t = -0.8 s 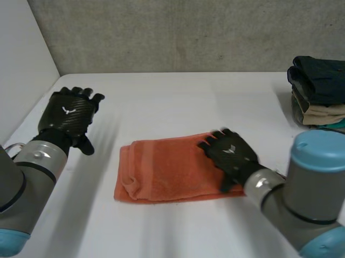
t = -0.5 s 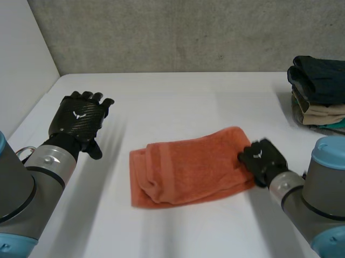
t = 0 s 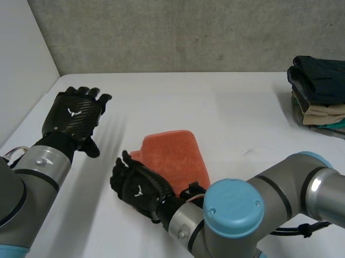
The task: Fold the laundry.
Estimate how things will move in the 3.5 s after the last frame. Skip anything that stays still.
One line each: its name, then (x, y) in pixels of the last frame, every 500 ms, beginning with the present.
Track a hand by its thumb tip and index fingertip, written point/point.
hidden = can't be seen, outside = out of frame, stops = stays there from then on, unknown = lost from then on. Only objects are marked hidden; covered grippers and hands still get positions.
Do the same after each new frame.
orange towel: (169, 171) (170, 172) (163, 174) (163, 174) (163, 174) (168, 151) (230, 72) (333, 47)
left robot hand: (95, 155)/(110, 97) (185, 164)/(199, 111) (137, 193)/(146, 145) (141, 139)/(163, 84) (173, 160)/(217, 108) (171, 149)/(213, 96) (162, 123)/(202, 64) (164, 120)/(203, 60)
right robot hand: (136, 173)/(125, 153) (228, 159)/(218, 108) (179, 188)/(167, 142) (184, 191)/(164, 139) (177, 217)/(150, 167) (177, 171)/(162, 139) (213, 82)/(204, 55) outside

